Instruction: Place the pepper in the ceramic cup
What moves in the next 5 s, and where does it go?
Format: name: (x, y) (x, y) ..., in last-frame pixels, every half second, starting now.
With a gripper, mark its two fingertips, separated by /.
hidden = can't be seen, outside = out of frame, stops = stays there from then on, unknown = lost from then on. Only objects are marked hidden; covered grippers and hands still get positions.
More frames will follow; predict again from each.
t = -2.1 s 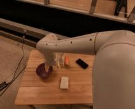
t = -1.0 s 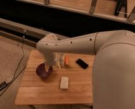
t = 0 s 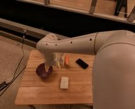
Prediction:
robot's right gripper: (47, 72)/(60, 70) (47, 72)/(60, 70) (47, 72)/(60, 70) (52, 70)/(65, 68) (62, 65)/(74, 62) (65, 63)/(77, 59) (66, 60)/(77, 57) (67, 58)/(78, 56) (66, 59)/(76, 56) (65, 59)/(75, 57) (66, 60)/(75, 58)

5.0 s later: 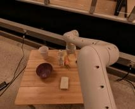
orange pepper: (67, 61) (67, 61) (67, 61) (67, 61) (67, 61) (68, 60) (68, 60) (69, 58) (71, 54) (67, 49) (64, 46)
robot's right gripper: (66, 60)/(75, 58) (65, 60)/(74, 58) (64, 61)/(73, 59) (64, 62)/(73, 60) (64, 62)/(73, 60) (65, 62)/(71, 60) (68, 61)/(68, 61) (68, 60)/(69, 60) (70, 55)/(71, 55) (67, 51)/(67, 50) (65, 48)/(66, 48)

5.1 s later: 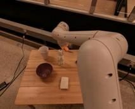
orange pepper: (64, 46) (59, 44) (55, 44) (50, 45) (46, 48) (45, 48) (45, 48) (45, 48) (43, 42) (42, 41) (42, 41)
robot's right gripper: (64, 47)/(65, 47) (61, 45)/(62, 45) (56, 45)/(57, 45) (52, 46)/(52, 46) (48, 50)/(48, 50) (46, 50)/(46, 49) (46, 50)/(47, 49) (46, 50)/(47, 50) (44, 44)/(45, 44) (44, 42)/(44, 41) (41, 43)/(41, 42)

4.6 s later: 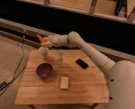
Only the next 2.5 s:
orange pepper: (42, 41) (42, 41) (41, 42) (41, 43) stops
robot's right gripper: (43, 43)/(43, 42) (41, 43)/(41, 42) (41, 44)/(41, 43) (41, 44)/(41, 43) (40, 45)/(40, 44) (40, 45)/(41, 44)

